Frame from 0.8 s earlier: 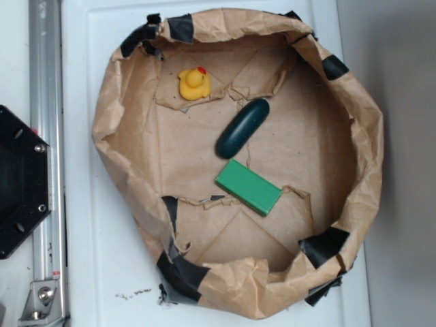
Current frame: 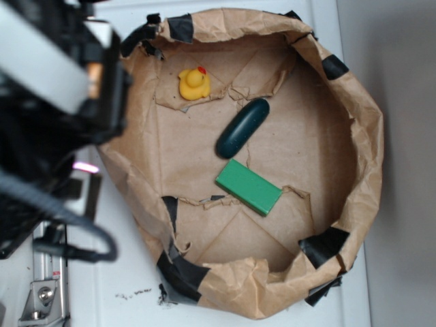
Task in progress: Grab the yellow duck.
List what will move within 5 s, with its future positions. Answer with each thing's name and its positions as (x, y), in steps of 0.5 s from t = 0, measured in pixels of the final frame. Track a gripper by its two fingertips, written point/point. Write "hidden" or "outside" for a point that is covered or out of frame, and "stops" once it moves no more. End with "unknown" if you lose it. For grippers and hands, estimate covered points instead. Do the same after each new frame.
black robot gripper: (95, 58)/(86, 167) (169, 49)/(157, 136) (198, 55)/(184, 129) (202, 53)/(183, 122) (198, 47)/(173, 112) (196, 45)/(170, 109) (188, 60)/(158, 123) (189, 60)/(159, 119) (193, 55)/(163, 114) (192, 63)/(163, 121) (192, 69)/(162, 127)

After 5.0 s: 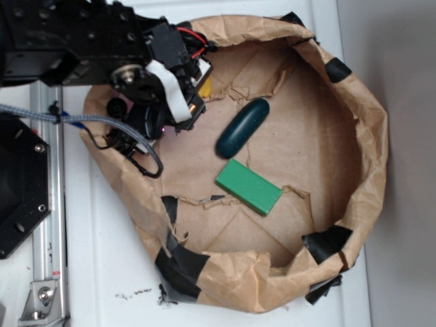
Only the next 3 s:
black robot gripper: (192, 69)/(162, 127) (202, 68)/(173, 122) (212, 64)/(183, 113) (210, 68)/(192, 99) (201, 72)/(187, 98) (192, 76)/(178, 101) (184, 79)/(170, 104)

